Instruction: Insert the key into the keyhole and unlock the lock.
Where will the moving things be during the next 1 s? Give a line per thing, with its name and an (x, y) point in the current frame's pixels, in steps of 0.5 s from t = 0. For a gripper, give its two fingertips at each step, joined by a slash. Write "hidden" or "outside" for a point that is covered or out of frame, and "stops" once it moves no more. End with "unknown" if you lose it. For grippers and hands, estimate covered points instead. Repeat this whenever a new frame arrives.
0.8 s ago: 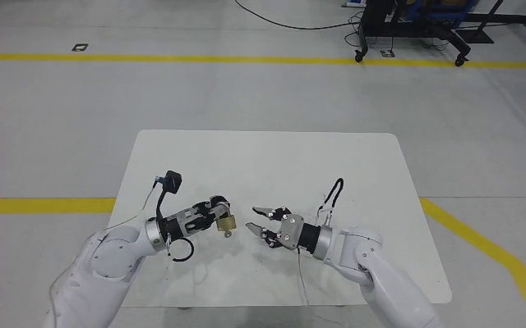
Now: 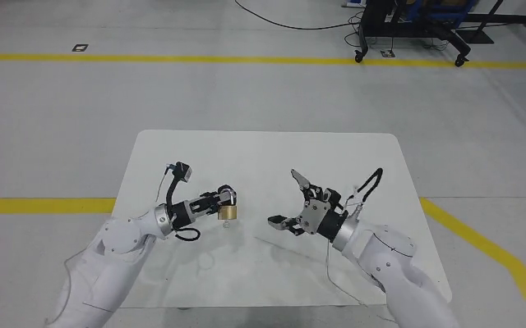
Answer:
brass padlock: (228, 208) (277, 227) (291, 228)
silver key: (227, 221) (277, 239) (293, 239)
robot's left gripper: (236, 192)/(236, 192) (286, 214)/(286, 214) (279, 219)/(298, 220)
robot's right gripper: (293, 169)/(269, 222) (381, 164)/(381, 191) (381, 164)/(380, 191)

